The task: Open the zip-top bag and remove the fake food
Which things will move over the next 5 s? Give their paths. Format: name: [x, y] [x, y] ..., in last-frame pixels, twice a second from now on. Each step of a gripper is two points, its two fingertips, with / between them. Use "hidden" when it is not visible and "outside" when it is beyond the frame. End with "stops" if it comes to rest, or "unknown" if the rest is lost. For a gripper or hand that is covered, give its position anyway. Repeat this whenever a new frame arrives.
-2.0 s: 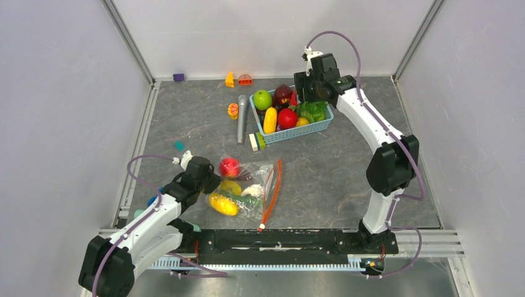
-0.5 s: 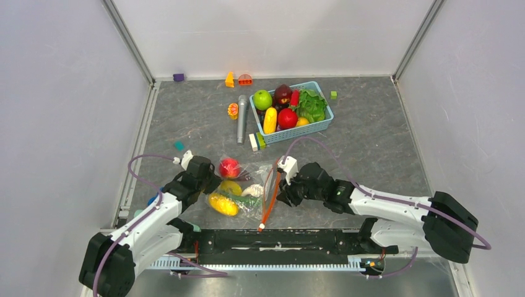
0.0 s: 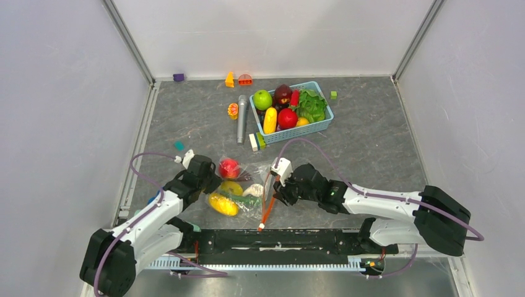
green cucumber: [240, 199] [240, 199] [240, 199] [238, 200] [236, 200] [238, 200] [247, 199] [261, 196] [272, 194] [282, 186] [311, 170]
robot's right gripper: [273, 195]/[277, 189] [270, 197]/[273, 191] [265, 208]/[268, 200] [256, 214]/[259, 200] [252, 216]/[255, 201] [251, 210]/[253, 202] [261, 208]/[263, 200] [274, 206]/[277, 199] [282, 203]/[286, 196] [294, 199]/[298, 192] [313, 167]/[322, 162]

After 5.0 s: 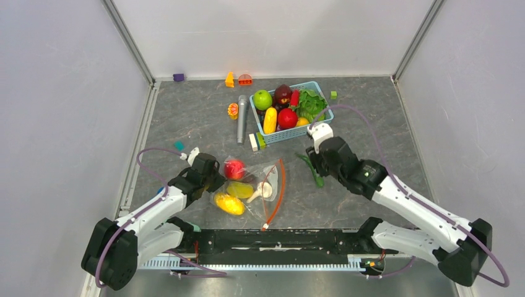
green cucumber: [313, 169] [317, 163] [317, 163] [317, 162] [321, 129] [301, 93] [273, 84] [275, 89] [273, 95] stops
robot's right gripper: [313, 163]/[322, 157] [315, 149]/[325, 145] [315, 173]/[328, 170] [319, 174]/[326, 173] [322, 147]/[329, 146] [303, 109]/[309, 108] [276, 103]/[282, 102] [276, 103]/[282, 103] [273, 108]/[281, 107] [272, 106]/[286, 105] [284, 113]/[297, 110]

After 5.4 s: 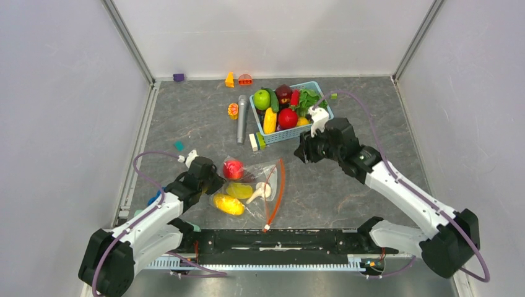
robot's right gripper: [294, 152]/[302, 148] [285, 192]/[290, 185] [273, 199]/[277, 191] [266, 199]/[272, 184] [256, 201]/[261, 180] [250, 196]/[254, 183] [260, 195]/[263, 185] [271, 194]/[274, 186] [260, 195]/[264, 180] [257, 196]/[259, 185] [262, 189]/[263, 183]

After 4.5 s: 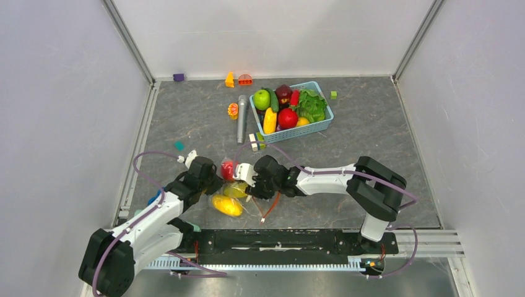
clear zip-top bag with orange zipper: [244, 188] [245, 188] [246, 188] [247, 189] [247, 189] [247, 189] [247, 189] [247, 189] [247, 189] [247, 189] [255, 193]
white garlic bulb: [256, 189] [262, 183] [276, 173] [296, 140] [289, 94] [282, 92] [278, 96] [278, 99] stops
yellow-green star fruit: [236, 190] [237, 190] [238, 190] [238, 190] [238, 190] [238, 190] [238, 190] [238, 190] [238, 190] [240, 191] [251, 193]
red apple: [231, 170] [231, 170] [231, 170] [231, 170] [231, 169] [231, 169] [231, 169] [231, 169] [231, 169] [235, 168] [248, 171]
yellow-orange mango: [227, 206] [228, 205] [229, 205] [230, 205] [230, 205] [230, 205] [230, 205] [230, 206] [230, 206] [229, 204] [241, 207]
robot's left gripper: [224, 181]/[224, 181] [224, 181]/[224, 181] [224, 181]/[224, 181] [224, 181]/[224, 181] [224, 180]/[224, 180] [224, 180]/[224, 180] [224, 180]/[224, 180] [223, 180]/[223, 180] [223, 181]/[223, 181] [225, 177]/[225, 177] [241, 172]/[241, 172]
robot's right gripper: [257, 195]/[259, 185] [262, 188]/[263, 182] [276, 179]/[278, 174] [301, 143]/[305, 140] [290, 97]/[295, 94] [281, 96]/[286, 94] [274, 98]/[283, 95] [274, 101]/[288, 95] [288, 109]/[297, 104] [274, 181]/[275, 178] [271, 194]/[272, 191]

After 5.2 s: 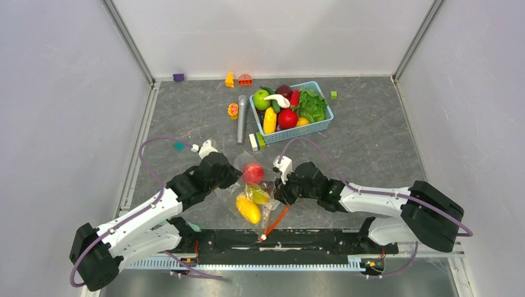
clear zip-top bag with orange zipper: [259, 194] [257, 194] [253, 199] [251, 201] [250, 201] [249, 201] [248, 200] [247, 200] [248, 200] stops
yellow-green star fruit: [258, 194] [256, 195] [255, 197] [251, 199] [249, 200] [249, 200] [247, 199] [246, 199] [254, 200] [267, 196] [284, 175]
red apple: [253, 173] [249, 176] [243, 179] stops
yellow-orange mango: [249, 208] [248, 212] [248, 217] [246, 218] [245, 219] [244, 219] [242, 219] [240, 218] [241, 219] [244, 220] [247, 219]
robot's left gripper: [241, 173]/[241, 173] [233, 175]/[233, 175] [229, 186]/[229, 186] [228, 189]/[228, 189] [228, 189]/[228, 189] [230, 189]/[230, 189] stops
robot's right gripper: [271, 196]/[273, 193] [274, 201]/[277, 196] [268, 215]/[272, 207] [259, 217]/[264, 205] [259, 207]/[265, 192] [260, 208]/[264, 190] [251, 209]/[254, 191] [247, 209]/[249, 195] [247, 207]/[249, 194] [266, 210]/[270, 196] [275, 202]/[281, 189]

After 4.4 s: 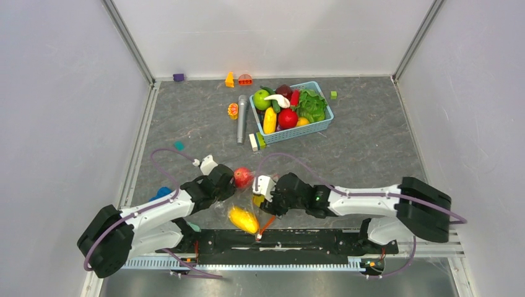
yellow-green star fruit: [263, 200] [281, 179] [299, 158] [307, 138] [313, 119] [309, 116] stops
robot's right gripper: [265, 210]/[268, 196] [274, 204]/[279, 192] [296, 168]/[305, 161] [319, 127]/[331, 126] [311, 118]/[321, 122] [306, 112]/[314, 118] stops

